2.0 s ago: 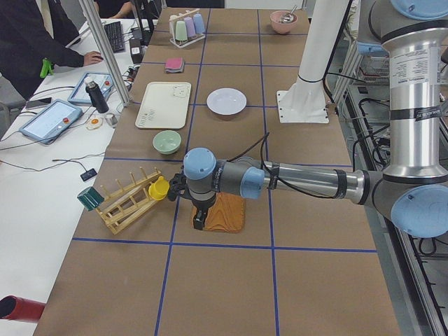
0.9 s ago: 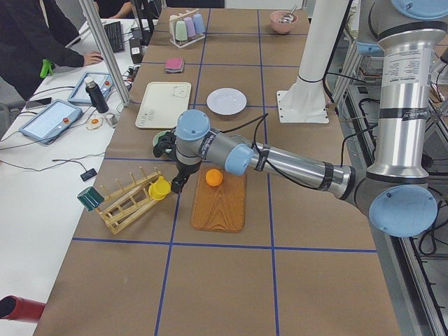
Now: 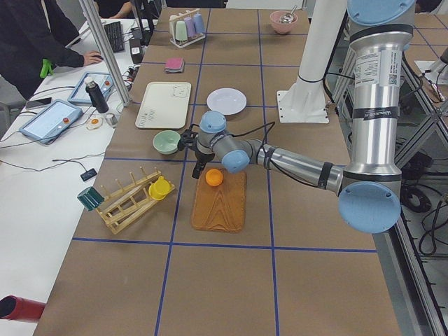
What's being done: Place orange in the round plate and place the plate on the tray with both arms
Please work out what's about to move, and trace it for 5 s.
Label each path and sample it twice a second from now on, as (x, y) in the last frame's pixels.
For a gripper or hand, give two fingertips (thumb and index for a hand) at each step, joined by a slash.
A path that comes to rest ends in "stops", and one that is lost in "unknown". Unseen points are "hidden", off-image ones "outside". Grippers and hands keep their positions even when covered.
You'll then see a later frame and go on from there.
orange: (214, 178) (214, 178) (214, 178) (215, 175) (218, 142) (221, 110) (224, 104) stops
person's hand: (97, 53)/(103, 58) (97, 54)/(103, 59) (97, 54)/(103, 59) (97, 54)/(103, 59) (97, 54)/(103, 59) (97, 54)/(103, 59) (97, 54)/(103, 59) (97, 54)/(103, 59) (101, 47)/(106, 51) (107, 32)/(112, 36) (111, 24)/(115, 27)
robot's left gripper: (196, 177)/(205, 161) (205, 178)/(212, 162) (207, 186)/(214, 170) (210, 187)/(217, 172) (211, 164)/(217, 151) (217, 118)/(219, 107) (226, 101)/(226, 92) (226, 105)/(226, 94) (214, 101)/(217, 89) (185, 136)/(194, 124) (169, 197)/(183, 179)
robot's right gripper: (225, 8)/(225, 3) (225, 12)/(225, 6) (225, 12)/(225, 6) (225, 12)/(225, 6) (224, 12)/(224, 6) (223, 17)/(221, 13) (218, 31)/(218, 28) (219, 38)/(221, 35) (223, 43)/(227, 44) (230, 55)/(236, 58) (241, 64)/(247, 68)

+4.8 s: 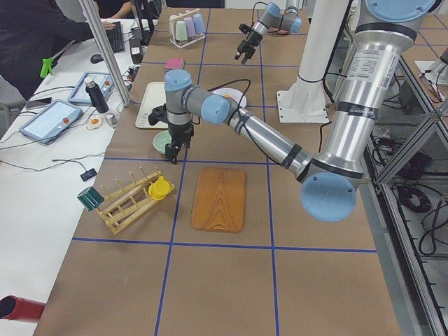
orange: (227, 104) (227, 104) (227, 104) (226, 103) (219, 102) (210, 100) (182, 93) (159, 92) (158, 97) (157, 101) (156, 104)
white round plate: (226, 102) (226, 102) (226, 102) (226, 101) (223, 100) (217, 99) (190, 90) (167, 89) (166, 94) (164, 99) (163, 102)
person's hand: (111, 24)/(115, 27) (111, 24)/(116, 27) (112, 24)/(116, 27) (111, 26)/(116, 29) (104, 40)/(109, 44) (97, 53)/(103, 58) stops
robot's left gripper: (174, 166)/(186, 151) (173, 223)/(185, 201) (187, 238)/(196, 213) (188, 239)/(197, 214) (189, 239)/(197, 215) (189, 239)/(198, 215) (191, 240)/(198, 215) (189, 237)/(197, 212) (189, 234)/(195, 209) (191, 236)/(196, 211) (193, 240)/(197, 214)
robot's right gripper: (237, 60)/(243, 64) (243, 72)/(250, 77) (240, 85)/(248, 89) (234, 91)/(240, 94) (233, 93)/(234, 94) (226, 85)/(227, 86) (204, 70)/(204, 70) (178, 81)/(178, 82) (176, 91)/(181, 94) (185, 72)/(194, 70) (190, 35)/(194, 28)

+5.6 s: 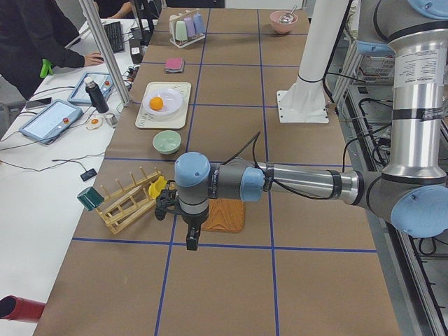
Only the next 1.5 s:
green and white reacher tool: (56, 57) (45, 46) (33, 35) (17, 22)
person's hand: (98, 55)/(104, 60) (65, 37)/(68, 42) (38, 25)/(40, 30) (25, 27)/(30, 34)
robot's left gripper: (194, 247)/(199, 222) (198, 250)/(203, 225) (203, 252)/(206, 227) (206, 254)/(209, 229)
robot's right gripper: (215, 6)/outside (228, 4)/outside stops

